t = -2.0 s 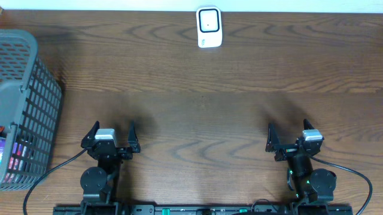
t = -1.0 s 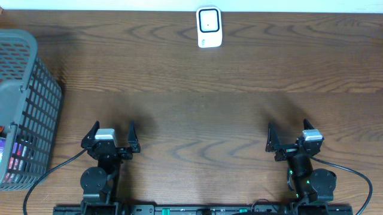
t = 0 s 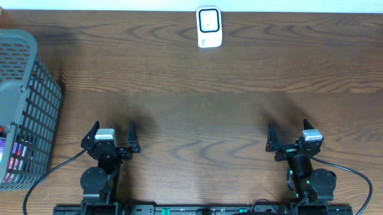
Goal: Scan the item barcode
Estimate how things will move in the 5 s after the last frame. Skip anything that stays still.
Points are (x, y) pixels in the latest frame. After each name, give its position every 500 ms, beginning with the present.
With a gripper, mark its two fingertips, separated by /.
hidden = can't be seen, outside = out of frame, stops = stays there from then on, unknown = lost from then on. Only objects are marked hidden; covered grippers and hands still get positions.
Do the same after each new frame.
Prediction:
purple and red floral packet: (7, 158) (7, 158) (7, 158) (7, 158) hidden (7, 158) (7, 158) (7, 158) hidden hidden (10, 136)
robot's left gripper: (99, 122)/(131, 122) (103, 116)/(136, 119) (94, 110)/(136, 121) (52, 36)/(100, 39) outside outside outside outside outside/(1, 142) outside/(1, 142) outside

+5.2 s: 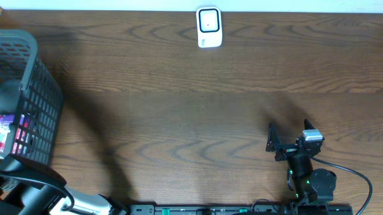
purple and red floral packet: (10, 136) (10, 136) (10, 136) (7, 101) (15, 56) (54, 19) (109, 43) (163, 68) (196, 82) stops
robot's left gripper: outside (3, 132)/(14, 104) (15, 130)/(17, 127) outside outside outside (169, 48)/(173, 48) (179, 72)/(200, 72) (79, 21)/(112, 9) outside outside/(5, 111)

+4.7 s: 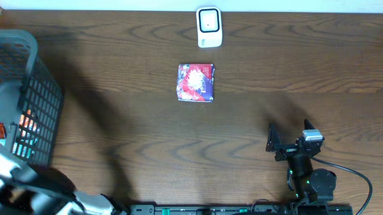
teal pouch: (15, 148) (15, 148) (15, 148) (7, 123) hidden (75, 34) (118, 55) (160, 76) (168, 80) stops
robot's left gripper: outside (2, 146)/(10, 121) (13, 150)/(18, 139) (9, 133)/(9, 131) outside (94, 27)/(96, 27) (154, 50)/(156, 51) (157, 69)/(174, 68) (126, 34)/(152, 32) outside outside

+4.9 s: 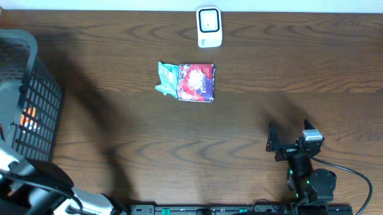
small orange and white pack: (28, 119) (28, 119) (28, 119) (28, 119) (4, 78) (64, 53) (134, 36) (200, 67) (217, 75) (219, 78) (221, 83)
robot's left gripper: outside (1, 112)/(20, 96) (24, 126)/(40, 114) (30, 119)/(31, 117) outside outside (136, 15)/(138, 15) (213, 55)/(215, 55) (222, 57)/(224, 57) (220, 65)/(227, 66) (216, 55)/(226, 56)

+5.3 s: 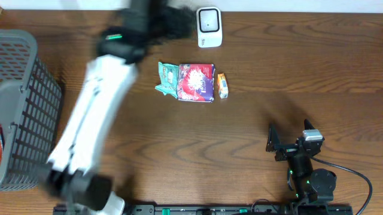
red snack bar: (1, 142) hidden hidden (1, 142) (1, 142) hidden hidden hidden (6, 47) (75, 57) (144, 68)
robot's left gripper: (163, 13)/(183, 12) outside/(28, 33) outside outside outside/(14, 126) outside/(18, 143) (7, 151)/(18, 142) (11, 112)/(12, 112) (0, 28)/(1, 28) (112, 18)/(113, 18) (139, 62)/(140, 62)

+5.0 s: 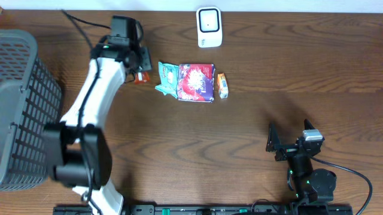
red snack bar: (144, 68) (147, 76) stops
robot's left gripper: (139, 62)/(140, 62) (144, 75)/(157, 73) (127, 59)/(154, 55) (100, 54)/(129, 47) stops
robot's right gripper: (272, 123)/(303, 120) (272, 123)/(303, 120) (272, 123)/(303, 120) (276, 119)/(309, 114) (278, 121)/(316, 112) (270, 112)/(310, 92) (243, 79)/(261, 49) (218, 65)/(242, 66) (214, 39)/(240, 38) (206, 65)/(210, 66) (213, 76)/(213, 76)

